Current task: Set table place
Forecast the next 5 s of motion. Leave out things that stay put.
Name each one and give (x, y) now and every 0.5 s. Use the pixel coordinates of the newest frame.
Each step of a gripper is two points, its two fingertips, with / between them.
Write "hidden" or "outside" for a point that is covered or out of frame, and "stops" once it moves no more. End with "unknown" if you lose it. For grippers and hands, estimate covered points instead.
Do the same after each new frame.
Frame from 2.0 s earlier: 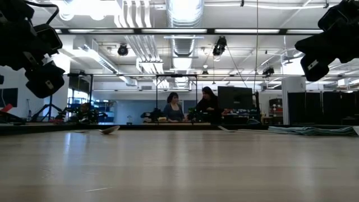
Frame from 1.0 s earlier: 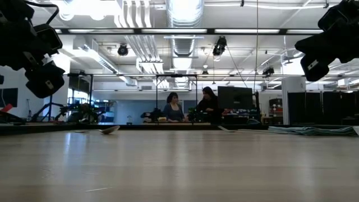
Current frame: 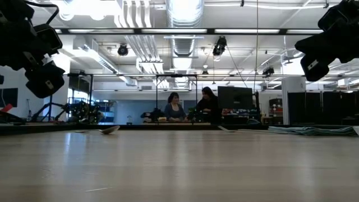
robot's right gripper: (297, 46)/(297, 46) (297, 46)/(297, 46) (296, 47)/(296, 47) (297, 47)/(297, 47) (297, 46)/(297, 46) (296, 47)/(296, 47) (296, 47)/(296, 47) (296, 46)/(296, 46) (296, 46)/(296, 46) (296, 46)/(296, 46) (282, 9)/(282, 9)

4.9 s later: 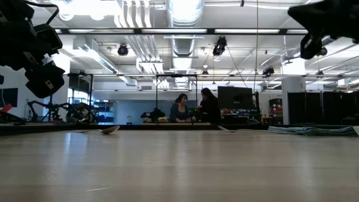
robot's left gripper: (59, 76)/(49, 59) (59, 76)/(49, 59) (76, 48)/(68, 27) (90, 11)/outside (95, 9)/outside (113, 2)/outside (126, 17)/(124, 7) (126, 19)/(124, 9) (125, 26)/(123, 17) (126, 37)/(124, 28) (127, 45)/(126, 36)
robot's right gripper: (287, 11)/(287, 11) outside outside outside outside (275, 20)/(276, 22) (337, 38)/(329, 48) outside outside outside outside

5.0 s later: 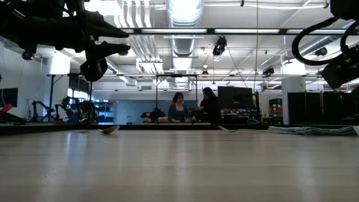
white plate: (357, 131) (346, 142) (266, 141) (186, 140) (178, 136) (191, 136) (183, 136) stops
robot's left gripper: (127, 45)/(126, 36) (126, 41)/(125, 33) (113, 36)/(112, 33) (106, 20)/(106, 18) (99, 33)/(98, 30) (99, 38)/(98, 36) (97, 39)/(97, 37) (115, 15)/(115, 13) (96, 43)/(95, 41) (55, 22)/(53, 21) outside
robot's right gripper: outside outside (297, 138)/(297, 138) (237, 145)/(238, 145) (228, 130)/(228, 131) (234, 133)/(238, 133) (222, 108)/(230, 110) (210, 42)/(219, 48) (207, 8)/(215, 18) (211, 10)/(218, 19) (216, 14)/(224, 24)

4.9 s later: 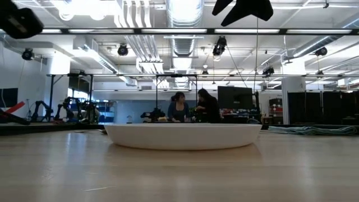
dark grey bowl: hidden hidden hidden hidden (55, 46) (114, 59) (176, 78) (181, 99) (184, 105) (187, 109) (184, 109)
robot's left gripper: outside outside outside outside (35, 73)/(35, 73) (137, 68)/(137, 68) (160, 93)/(160, 93) (165, 101)/(165, 101) (165, 104)/(166, 103) (153, 107)/(156, 105) (152, 98)/(155, 96)
robot's right gripper: (216, 14)/(223, 24) (217, 15)/(224, 25) (218, 16)/(225, 25) (222, 20)/(229, 29) (252, 38)/(261, 44) (271, 56)/(282, 60) (284, 60)/(295, 64) (288, 61)/(299, 65) stops

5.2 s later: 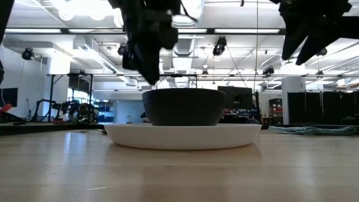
metal fork: (246, 131) (246, 131) (246, 131) (246, 131) (246, 131) (246, 131) (246, 131) (246, 131) (246, 131) (256, 131) (270, 130)
robot's left gripper: (152, 84)/(155, 81) (147, 31)/(147, 25) (138, 17)/(138, 9) (142, 18)/(142, 11) (150, 11)/(150, 3) (149, 12)/(149, 4) (152, 12)/(153, 5) (151, 13)/(152, 5) (151, 16)/(152, 8) (145, 19)/(146, 13) (135, 20)/(135, 14)
robot's right gripper: (285, 59)/(296, 64) (269, 52)/(276, 57) (264, 72)/(270, 74) (261, 69)/(265, 70) (263, 102)/(266, 101) (256, 118)/(257, 118) (237, 120)/(240, 120) (246, 131)/(248, 132) (249, 132)/(249, 132) (262, 124)/(262, 124) (269, 128)/(269, 128)

